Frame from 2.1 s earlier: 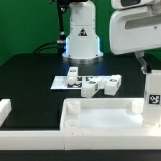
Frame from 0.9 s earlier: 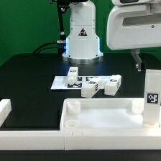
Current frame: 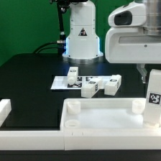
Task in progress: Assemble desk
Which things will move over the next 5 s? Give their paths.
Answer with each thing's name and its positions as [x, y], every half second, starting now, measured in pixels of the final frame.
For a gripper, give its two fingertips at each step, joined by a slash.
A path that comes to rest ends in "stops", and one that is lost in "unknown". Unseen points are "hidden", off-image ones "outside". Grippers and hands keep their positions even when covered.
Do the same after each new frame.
white desk leg: [154, 98] [153, 96] [153, 95] [153, 95] [153, 95] [151, 95] [152, 96] [153, 98] stops
white desk top: [112, 118] [111, 116] [111, 115] [111, 114] [111, 114] [111, 114] [111, 116] [112, 117] stops
gripper: [149, 83]/outside [153, 82]/outside outside [144, 79]/outside [140, 85]/outside [142, 87]/outside [144, 86]/[160, 85] [150, 86]/[159, 89] [148, 85]/outside [143, 87]/outside [146, 85]/outside

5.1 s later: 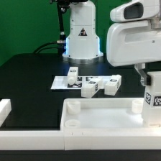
gripper: [150, 85]/outside [149, 84]/outside [150, 83]/outside [155, 83]/outside [146, 81]/outside [144, 82]/outside [144, 88]/outside [148, 87]/outside [148, 87]/[160, 89] [158, 86]/outside [147, 83]/outside

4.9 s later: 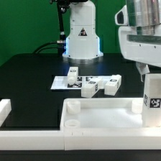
gripper: [149, 83]/outside [143, 85]/outside [138, 87]/outside [146, 87]/[160, 88] [148, 85]/[159, 88] [155, 86]/[158, 90] [156, 86]/[155, 91] [160, 69]/outside outside [147, 50]/outside [136, 59]/outside

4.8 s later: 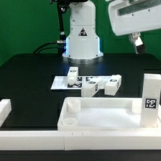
gripper: [143, 54]/outside [128, 66]/[154, 66] [122, 71]/[150, 67] [104, 77]/[130, 73] [103, 76]/[128, 73] [97, 75]/[121, 75] [96, 76]/[120, 77] [101, 74]/[125, 77] [99, 78]/[122, 80] [103, 79]/[125, 82] [101, 80]/[123, 84]

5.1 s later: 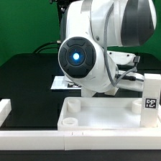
white desk leg: [113, 85] [113, 85] [113, 85] [114, 77] [114, 67] [112, 58] [110, 48] [108, 42] [98, 55] [88, 63] [79, 80]
gripper: [100, 81]/[122, 85] [101, 82]/[123, 86] [105, 83]/[118, 85] [107, 79]/[117, 81] [106, 62]/[116, 63] [103, 49]/[115, 49] [105, 49]/[117, 48] [102, 25]/[115, 23] [89, 33]/[103, 30] [79, 38]/[94, 36] [71, 56]/[86, 55]

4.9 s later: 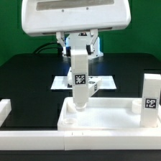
white desk leg: [151, 101] [151, 101] [151, 101] [150, 101] [147, 100] [146, 100] [145, 100] [146, 100] [149, 99] [151, 99] [151, 100]
white desk top: [111, 117] [111, 117] [111, 117] [110, 117] [108, 116] [107, 116] [106, 116] [106, 116] [109, 116] [111, 116] [110, 117]
white desk leg: [80, 79] [75, 84] [72, 89] [69, 93] [68, 96] [68, 95] [68, 95] [69, 95] [70, 95] [71, 96] [71, 96]
gripper: [71, 56]/[85, 55] [68, 60]/[83, 60] [64, 67]/[78, 67] [60, 69]/[75, 69] [58, 74]/[72, 74] [53, 74]/[77, 74] [51, 76]/[84, 73] [56, 80]/[88, 76] [64, 78]/[79, 77] [64, 80]/[74, 81] [68, 79]/[74, 82]

